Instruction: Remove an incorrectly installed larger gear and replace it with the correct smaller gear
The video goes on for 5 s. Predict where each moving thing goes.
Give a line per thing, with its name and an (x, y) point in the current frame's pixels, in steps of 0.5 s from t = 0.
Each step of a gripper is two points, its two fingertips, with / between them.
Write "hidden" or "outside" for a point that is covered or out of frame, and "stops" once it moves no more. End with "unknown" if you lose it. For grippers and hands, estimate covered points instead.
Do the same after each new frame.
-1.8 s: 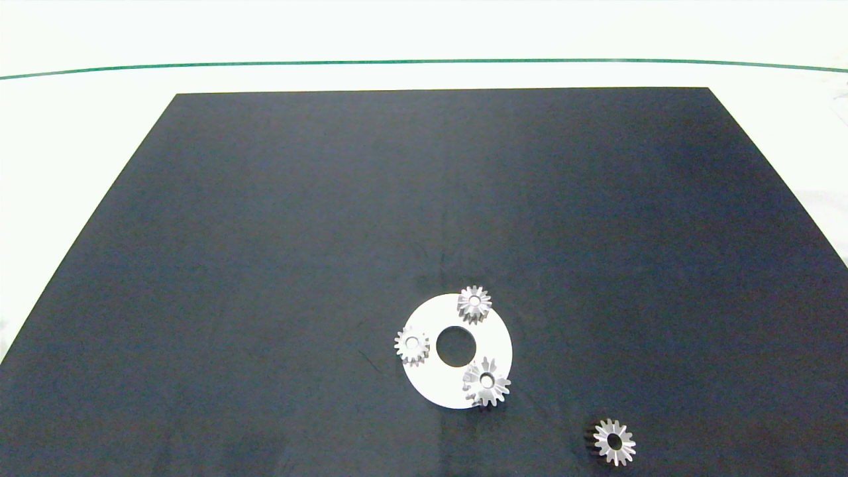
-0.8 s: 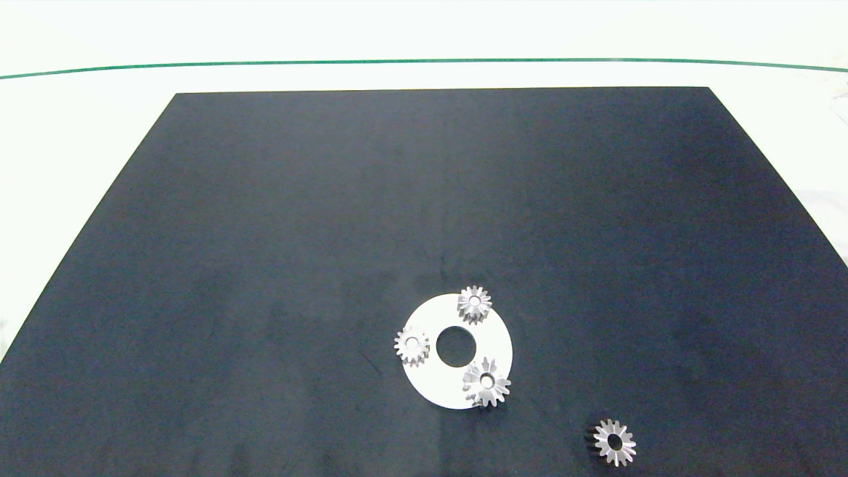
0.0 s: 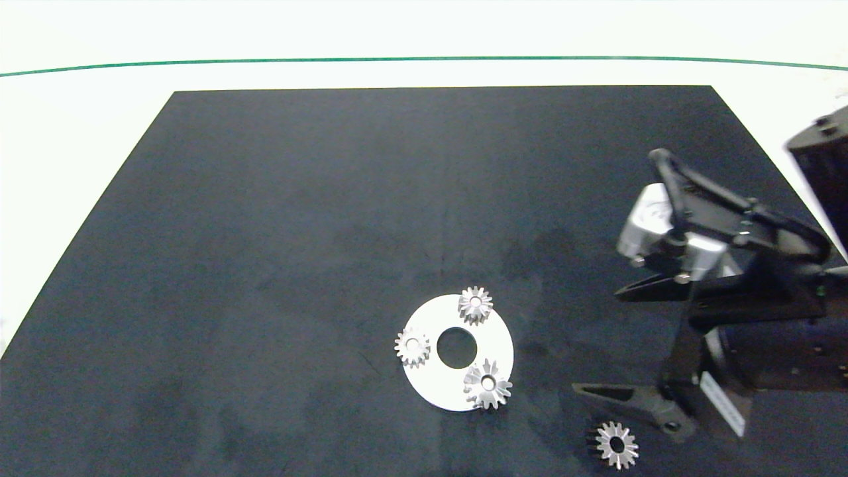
robot's right gripper: (590, 375)/(633, 288) (492, 416)/(529, 325) (481, 417)/(513, 338) (472, 413)/(498, 348) (473, 407)/(493, 356) (477, 402)/(492, 363) (479, 400)/(492, 366) (481, 396)/(494, 361) (486, 401)/(499, 366) (493, 406)/(505, 372) (493, 407)/(505, 373)

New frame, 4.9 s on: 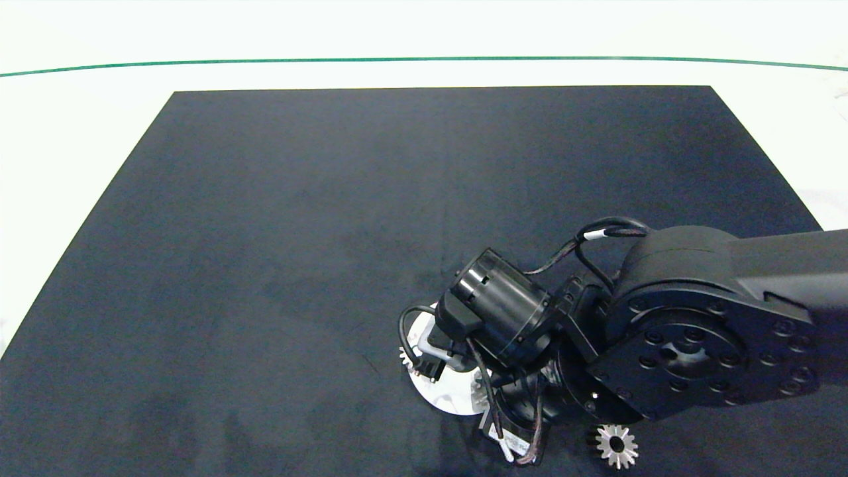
robot's right gripper: (493, 406)/(505, 372) (492, 405)/(505, 370) (495, 394)/(509, 359) (501, 380)/(517, 344) (497, 381)/(508, 355) (498, 387)/(510, 361) (487, 415)/(529, 326) (475, 416)/(519, 332) (481, 413)/(522, 340) (477, 401)/(512, 343) (481, 399)/(508, 352)

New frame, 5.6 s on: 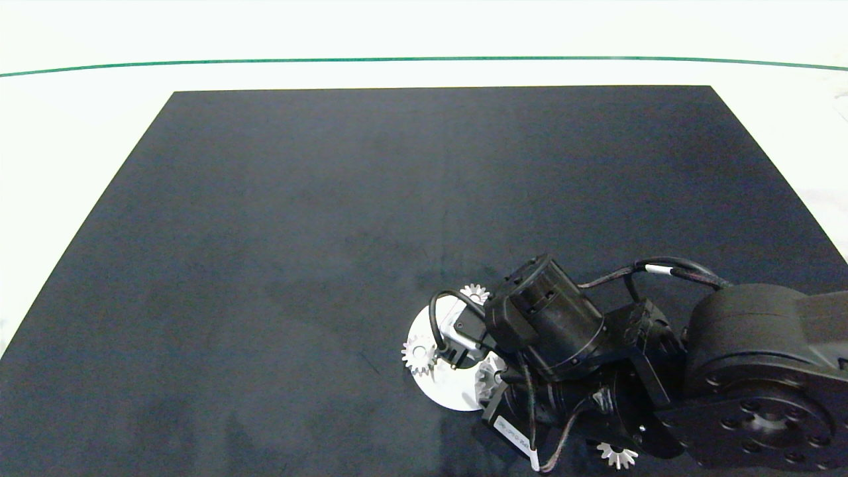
larger silver gear: (500, 379) (500, 379) (496, 377) (532, 378) (581, 381) (630, 384) (628, 386) (628, 387) (628, 387) (628, 387) hidden
robot's right gripper: (484, 393)/(504, 359) (486, 389)/(501, 364) (483, 389)/(498, 363) (489, 373)/(505, 346) (586, 384)/(603, 361) (613, 391)/(633, 372) (597, 406)/(656, 351) outside/(692, 402) outside/(662, 419) outside/(631, 420) outside/(622, 428)

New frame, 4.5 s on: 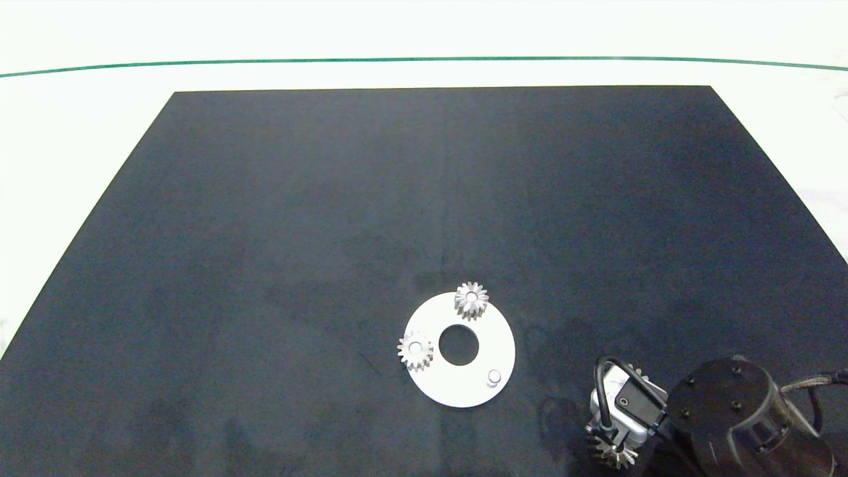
small silver gear: (613, 443) (613, 443) (613, 443) (609, 434) (601, 419) (593, 405) (544, 384) (499, 369) (497, 374) stops
robot's right gripper: outside/(630, 420) outside/(622, 428) (592, 472)/(623, 429) (595, 459)/(619, 427) (603, 454)/(619, 434) (590, 422)/(603, 402) (532, 379)/(545, 358) (494, 377)/(505, 357) (490, 383)/(501, 363) (475, 417)/(516, 339) (482, 396)/(531, 318)

